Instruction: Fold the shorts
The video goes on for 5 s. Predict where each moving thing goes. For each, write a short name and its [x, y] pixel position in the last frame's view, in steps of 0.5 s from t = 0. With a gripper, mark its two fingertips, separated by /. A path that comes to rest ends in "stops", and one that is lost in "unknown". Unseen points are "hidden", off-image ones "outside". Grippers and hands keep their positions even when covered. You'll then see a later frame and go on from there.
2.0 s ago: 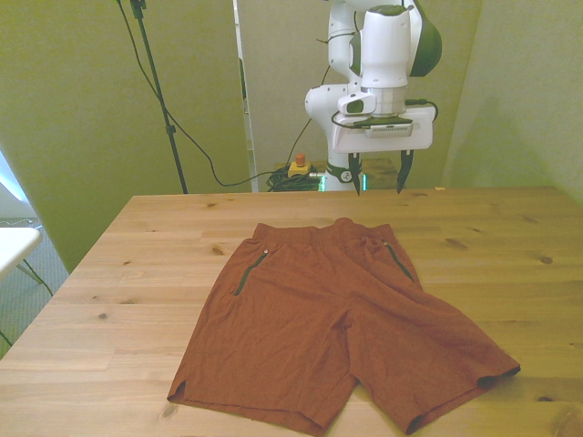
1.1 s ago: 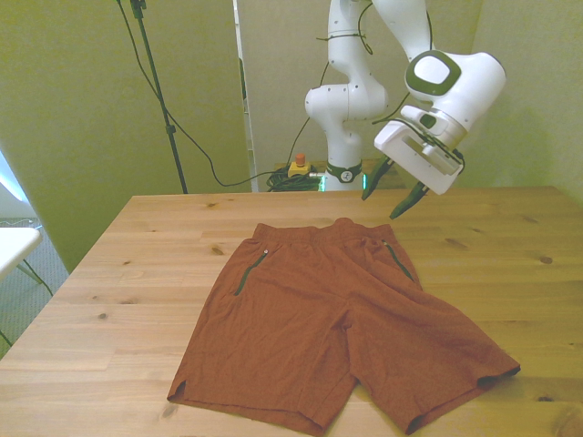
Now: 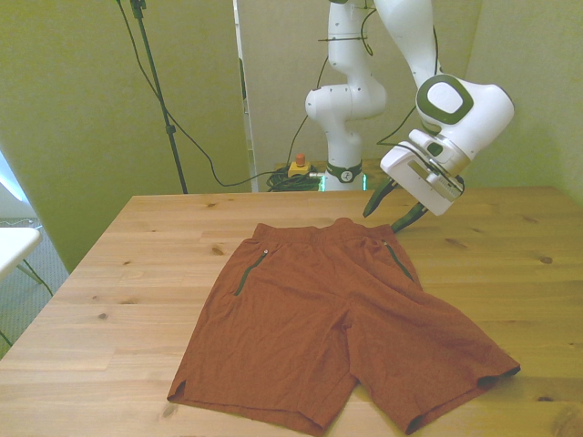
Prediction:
rust-orange shorts: [333, 329] [333, 329] [333, 329] [334, 328] [334, 328] [331, 322] [311, 314] [289, 312] [285, 312] [286, 315] [288, 317]
gripper: [368, 214]/[391, 231] [357, 215]/[380, 232] [361, 222]/[375, 232] [369, 228]/[375, 232] [375, 230]/[375, 230] [352, 194]/[352, 194] [290, 181]/[290, 181] [247, 202]/[247, 202] [236, 228]/[236, 228] [225, 223]/[237, 229] [290, 183]/[320, 195]

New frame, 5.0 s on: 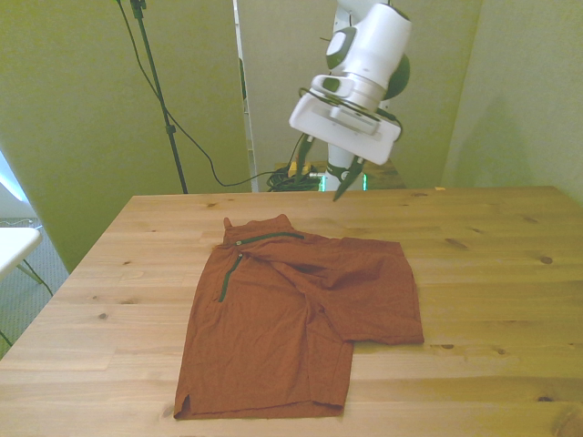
rust-orange shorts: [288, 317] [288, 317] [288, 317] [288, 317] [288, 317] [288, 317] [288, 317] [286, 317] [277, 323] [269, 329] [263, 329]
gripper: [290, 183]/[320, 195] [365, 204]/[389, 216] [383, 228]/[404, 237] [374, 237]/[398, 246] [368, 241]/[393, 251] [374, 247]/[389, 253] [381, 249]/[387, 251] [356, 240]/[356, 240] [301, 249]/[301, 249] [258, 278]/[258, 278] [206, 275]/[206, 275]

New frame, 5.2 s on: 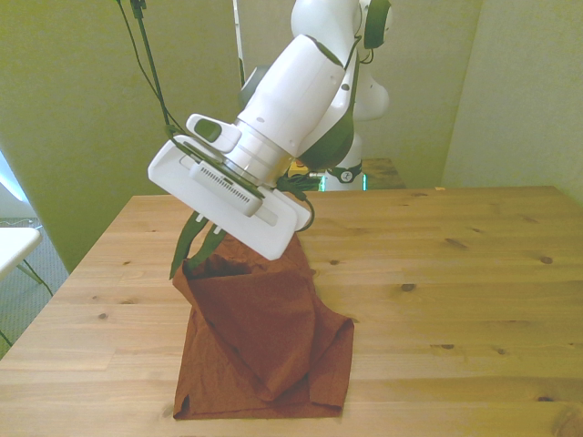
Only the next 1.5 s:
rust-orange shorts: [261, 329] [244, 333] stops
gripper: [179, 276]/[179, 276] [141, 282]/[141, 282] [129, 269]/[148, 284] [293, 232]/[332, 240]

